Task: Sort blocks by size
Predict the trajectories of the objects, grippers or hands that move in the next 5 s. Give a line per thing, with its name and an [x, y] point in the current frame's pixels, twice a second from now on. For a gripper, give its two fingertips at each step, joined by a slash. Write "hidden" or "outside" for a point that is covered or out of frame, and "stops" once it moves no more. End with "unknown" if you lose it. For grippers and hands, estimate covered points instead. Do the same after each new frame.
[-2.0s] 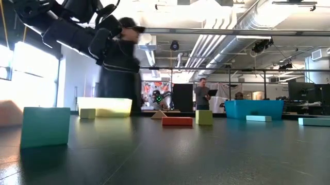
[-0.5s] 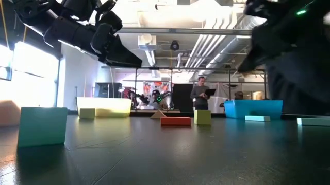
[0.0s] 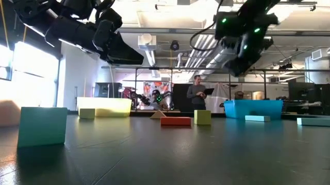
left gripper: [144, 58]/[142, 63] [144, 58]/[142, 63] [144, 57]/[142, 63] [144, 56]/[142, 62] [144, 54]/[142, 61] [144, 56]/[142, 62] [146, 51]/[144, 57] [147, 46]/[146, 52] [127, 59]/[136, 60] [122, 55]/[132, 58] [64, 52]/[88, 63]
right gripper: [230, 72]/[235, 76] [234, 88]/[241, 90] [235, 98]/[242, 98] [220, 84]/[225, 84] [199, 51]/[201, 57] [193, 48]/[194, 56] [194, 58]/[197, 65] stops

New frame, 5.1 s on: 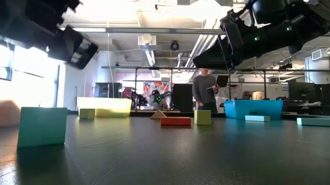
green block: [43, 127] [43, 127] [43, 127] [43, 127] [43, 127] [56, 126] [123, 74] [151, 61] [156, 51] [157, 48] [157, 47]
left gripper: [49, 51]/[77, 64] [22, 71]/[82, 80] [9, 99]/[89, 101] [6, 120]/[85, 115] [1, 129]/[72, 121] [30, 134]/[78, 126] [116, 75]/[128, 66] [153, 56]/[149, 63] [159, 45]/[153, 56] [160, 41]/[154, 53] [160, 40]/[154, 53]
right gripper: [193, 60]/[196, 66] [193, 60]/[196, 67] [192, 61]/[196, 68] [194, 63]/[197, 71] [194, 63]/[197, 72] [198, 58]/[199, 68] [202, 54]/[201, 63] [191, 38]/[195, 46] [167, 35]/[173, 46] [160, 37]/[161, 56] [160, 39]/[157, 56]

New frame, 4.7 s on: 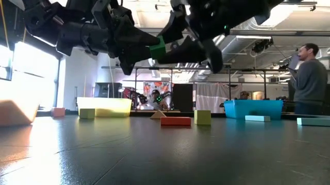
green block: [157, 47] [157, 47] [205, 73] [233, 85] [245, 91] [246, 97] hidden hidden hidden hidden hidden
left gripper: [160, 41]/[154, 53] [160, 40]/[154, 52] [160, 43]/[161, 57] [160, 46]/[160, 60] [160, 49]/[160, 61] stops
right gripper: [158, 38]/[158, 61] [161, 39]/[156, 53] [208, 67]/[204, 79] [234, 81]/[233, 90] [243, 89]/[246, 94] [241, 97]/[248, 99] [229, 94]/[240, 96] [223, 79]/[232, 82] [218, 59]/[223, 65] [215, 42]/[217, 51] outside

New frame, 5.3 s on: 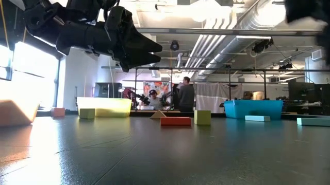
long red block: hidden hidden hidden hidden hidden hidden hidden hidden hidden [243, 44] [204, 13]
left gripper: [162, 48]/[160, 60] [162, 48]/[160, 60] [162, 49]/[160, 60] [162, 49]/[160, 60] [162, 49]/[160, 60] [161, 50]/[160, 60] [161, 50]/[160, 60] [161, 50]/[160, 60] [160, 44]/[160, 53] [160, 31]/[159, 33] [179, 20]/[174, 17]
right gripper: outside outside outside outside outside outside outside outside outside [236, 42]/[242, 54] [201, 13]/[205, 15]

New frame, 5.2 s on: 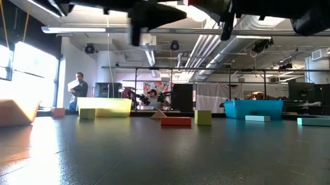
long red block: [188, 1] hidden hidden hidden hidden [195, 21] [139, 69] [105, 86] hidden hidden hidden
left gripper: [186, 15]/[180, 11] [195, 0]/[190, 0] [199, 0]/[195, 0] [203, 0]/[200, 0] [204, 6]/[200, 3] [198, 25]/[191, 17] [140, 73]/[137, 67] [103, 87]/[105, 83] [102, 85]/[105, 82] [101, 84]/[106, 81] [101, 81]/[107, 79]
right gripper: [188, 2]/[190, 0] [191, 0]/[195, 0] [192, 0]/[197, 0] [193, 0]/[198, 0] [193, 0]/[199, 0] outside [211, 0]/[209, 10] [195, 28]/[199, 42] stops

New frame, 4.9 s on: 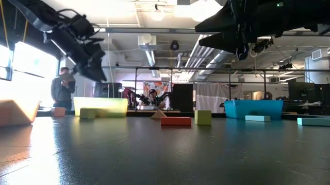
red arch block: [58, 112] [58, 112] [58, 112] [58, 112] [58, 112] [58, 112] [58, 112] [58, 112] [59, 107] [70, 87] [45, 67]
left gripper: [101, 82]/[107, 80] [103, 77]/[107, 75] [105, 71]/[107, 69] [67, 85]/[70, 83] [50, 90]/[63, 94] [48, 97]/[62, 103] [49, 106]/[61, 112] [49, 110]/[59, 117] [53, 106]/[59, 111] [64, 87]/[72, 91] [40, 64]/[44, 70]

